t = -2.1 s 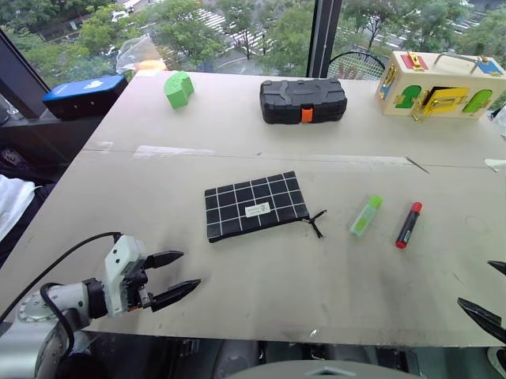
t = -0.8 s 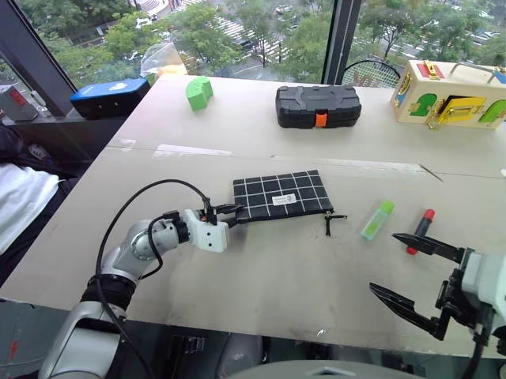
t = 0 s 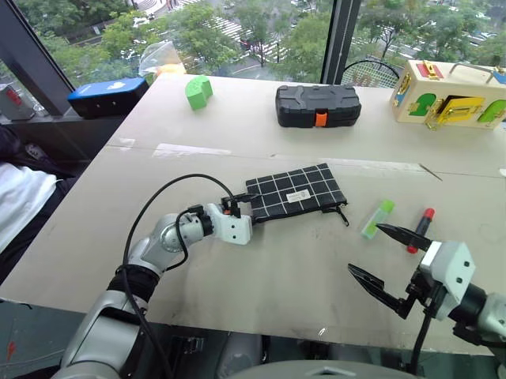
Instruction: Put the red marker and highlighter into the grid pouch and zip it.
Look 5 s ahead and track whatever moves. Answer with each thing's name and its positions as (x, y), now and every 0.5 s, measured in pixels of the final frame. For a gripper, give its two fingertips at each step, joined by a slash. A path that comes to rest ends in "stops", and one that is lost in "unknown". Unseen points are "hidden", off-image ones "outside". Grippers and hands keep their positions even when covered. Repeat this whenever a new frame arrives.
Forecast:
black grid pouch: (296, 193) (296, 189) (295, 182) (295, 183) (295, 186) (294, 186) (293, 187) (293, 188) (296, 187) (299, 189) (306, 189)
green highlighter: (378, 220) (375, 218) (370, 216) (368, 216) hidden hidden hidden (363, 212) stops
red-capped black marker: (421, 231) (418, 229) (412, 226) (409, 225) (409, 225) stops
left gripper: (260, 195)/(265, 217) (275, 191)/(275, 205) (278, 191)/(278, 195) (279, 190)/(279, 194) (280, 190)/(280, 194) (281, 189)/(281, 193) (283, 188)/(283, 192) (284, 187)/(284, 191) (285, 193)/(285, 197) (286, 201)/(286, 205) (293, 199)/(293, 203)
right gripper: (376, 225)/(348, 265) (376, 227)/(348, 267) (366, 205)/(339, 229) (347, 194)/(329, 204) (337, 199)/(327, 206) (323, 202)/(319, 206) (303, 200)/(300, 204) (283, 198)/(280, 203) (273, 201)/(271, 206) (276, 206)/(274, 210) (271, 209)/(269, 217)

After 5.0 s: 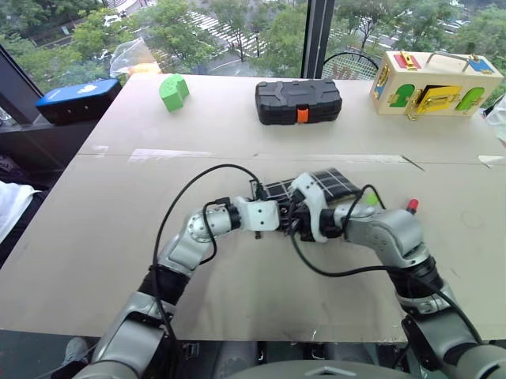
black grid pouch: (306, 189) (308, 188) (306, 186) (307, 190) (304, 188) (315, 183) (305, 177) (306, 177) (307, 180) (316, 186) (317, 182)
green highlighter: (363, 212) (363, 212) (363, 212) (363, 212) (363, 212) (363, 212) (367, 214) (373, 209) (368, 198) (341, 194) (327, 187)
left gripper: (293, 199)/(293, 203) (294, 196)/(294, 200) (286, 193)/(286, 197) (288, 196)/(288, 200) (290, 193)/(290, 197) (288, 185)/(288, 189) (283, 181)/(283, 185) (284, 182)/(284, 186) (286, 186)/(286, 190) (295, 193)/(295, 197) (295, 191)/(295, 195)
right gripper: (271, 209)/(269, 217) (281, 202)/(274, 225) (330, 193)/(327, 197) (315, 192)/(313, 197) (308, 173)/(292, 204) (329, 176)/(320, 200) (379, 206)/(360, 210) (380, 213)/(368, 215) (376, 205)/(368, 210) (345, 193)/(339, 199) (350, 196)/(345, 201)

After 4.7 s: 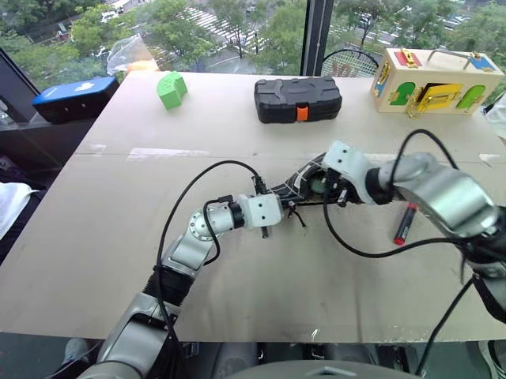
red-capped black marker: (406, 222) (408, 222) (410, 222) (397, 215) (366, 205) (354, 203) (360, 200) (342, 192) hidden hidden hidden
left gripper: (296, 194)/(296, 198) (294, 189)/(294, 193) (292, 184)/(292, 188) (293, 184)/(293, 187) (297, 188)/(297, 192) (298, 193)/(298, 197) (298, 193)/(298, 197) (300, 191)/(300, 195) (295, 191)/(295, 195) (290, 190)/(290, 194) (290, 188)/(290, 191)
right gripper: (329, 186)/(325, 192) (364, 203)/(358, 207) (400, 220)/(391, 222) (404, 220)/(396, 224) (380, 208)/(375, 214) (375, 204)/(372, 212) (379, 200)/(376, 208) (348, 192)/(345, 199) (319, 194)/(313, 204) (290, 196)/(282, 208) (279, 198)/(273, 206)

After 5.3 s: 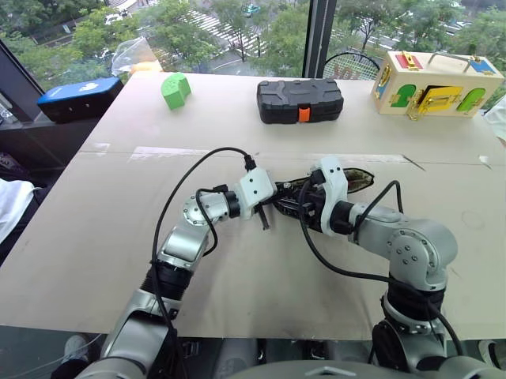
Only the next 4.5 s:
black grid pouch: (319, 183) (318, 182) (319, 181) (319, 181) (319, 181) (318, 183) (317, 187) (319, 187) (314, 192) (311, 199)
left gripper: (290, 186)/(290, 190) (290, 186)/(290, 190) (292, 186)/(292, 189) (292, 186)/(292, 189) (292, 186)/(292, 189) (290, 188)/(290, 192) (290, 190)/(290, 194) (291, 192)/(291, 196) (282, 191)/(283, 203) (238, 214)/(245, 240)
right gripper: (277, 198)/(273, 202) (291, 194)/(288, 198) (307, 188)/(304, 192) (290, 192)/(286, 198) (284, 193)/(278, 200) (281, 193)/(277, 198) (287, 193)/(284, 197) (340, 193)/(338, 201) (382, 197)/(373, 207) (434, 225)/(408, 248)

